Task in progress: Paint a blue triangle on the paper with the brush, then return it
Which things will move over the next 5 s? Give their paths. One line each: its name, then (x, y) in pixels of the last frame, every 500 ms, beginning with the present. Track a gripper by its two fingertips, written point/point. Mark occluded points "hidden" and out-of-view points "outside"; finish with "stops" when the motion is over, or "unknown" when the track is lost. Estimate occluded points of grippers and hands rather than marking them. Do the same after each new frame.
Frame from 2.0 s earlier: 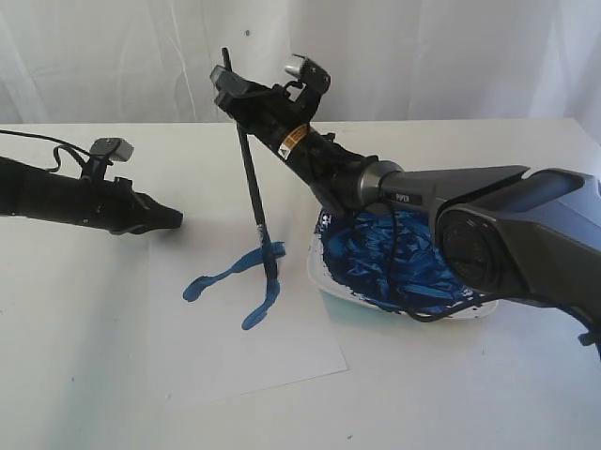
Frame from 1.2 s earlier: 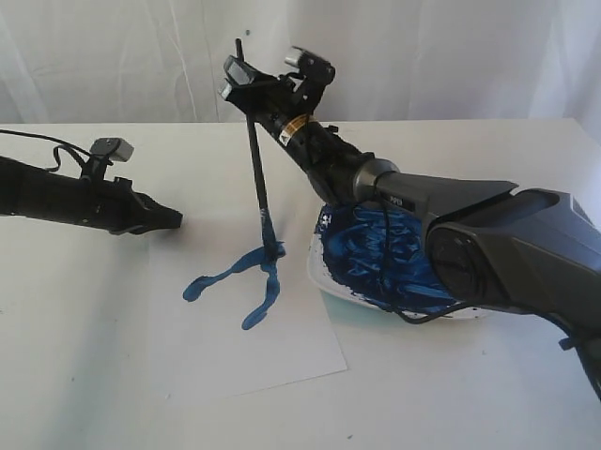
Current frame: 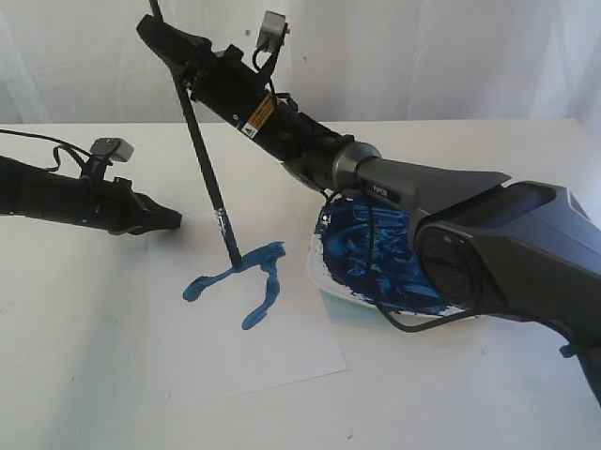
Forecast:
black paintbrush: (196, 136) (183, 105) (164, 98) (148, 80) (123, 73) (68, 45) (133, 47) (54, 30) (96, 72) (138, 114) (158, 132)
robot's right gripper: (141, 19)/(142, 22) outside outside outside outside outside outside outside outside outside outside

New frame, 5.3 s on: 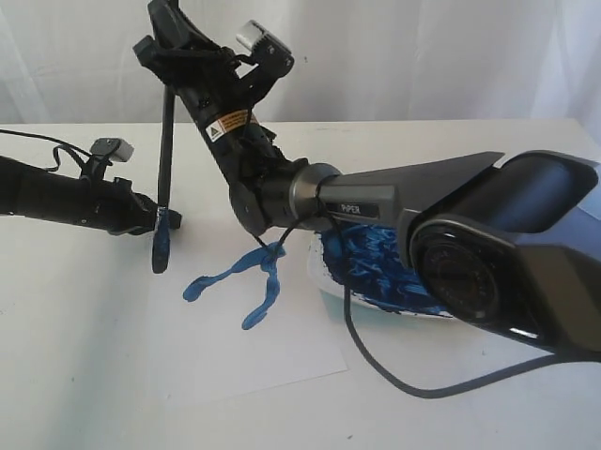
black paintbrush: (167, 141) (197, 151) (199, 141) (184, 144) (178, 153) (173, 162) (170, 167) (173, 172) (168, 174) (155, 179) (161, 191)
robot's left gripper: (179, 227)/(181, 228) (179, 227)/(181, 228) (179, 227)/(181, 228) (179, 227)/(181, 228) (179, 227)/(181, 228) (179, 227)/(181, 228) (179, 229)/(181, 229) (125, 218)/(127, 218) (126, 212)/(127, 213) (74, 182)/(75, 183) (78, 169)/(80, 169)
robot's right gripper: outside (210, 35)/(213, 41) (210, 28)/(214, 34) outside (139, 36)/(145, 37) (134, 39)/(140, 41) (132, 40)/(137, 42) (120, 76)/(126, 76) (109, 57)/(114, 57) (93, 65)/(98, 65) (100, 89)/(105, 89)

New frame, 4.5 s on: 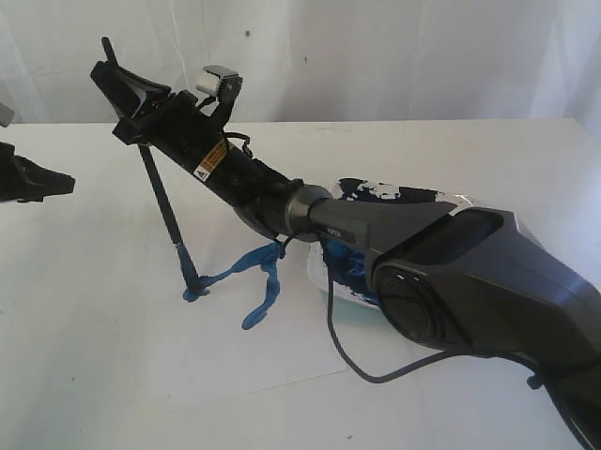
black paintbrush: (155, 178) (160, 190) (169, 206) (195, 221) (214, 215) (246, 144) (436, 118) (578, 33) hidden (532, 173) (506, 162)
robot's left gripper: (74, 184)/(76, 184) (78, 169)/(79, 170) (86, 154)/(87, 154) (86, 154)/(87, 154) (89, 153)/(90, 153) (94, 144)/(94, 144) (65, 56)/(66, 56) (26, 6)/(27, 6) outside outside outside
robot's right gripper: (94, 64)/(100, 63) (100, 88)/(104, 88) (102, 107)/(107, 106) (129, 133)/(135, 131) (133, 121)/(139, 119) (106, 40)/(115, 35) outside outside outside outside outside

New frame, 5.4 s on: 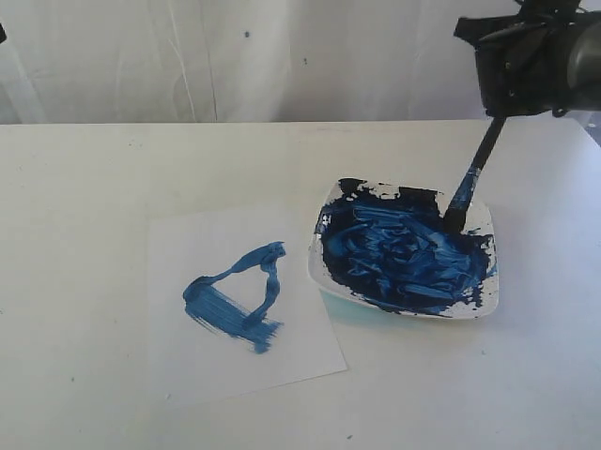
black paintbrush: (484, 152) (462, 180) (452, 202) (451, 207) (451, 208) stops
robot's right gripper: (535, 34)/(544, 36) (505, 109)/(512, 112) (503, 132)/(510, 134) (499, 149)/(506, 152) (487, 151)/(493, 153) (486, 151)/(494, 154) (483, 150)/(503, 157) (553, 64)/(565, 64) outside outside outside

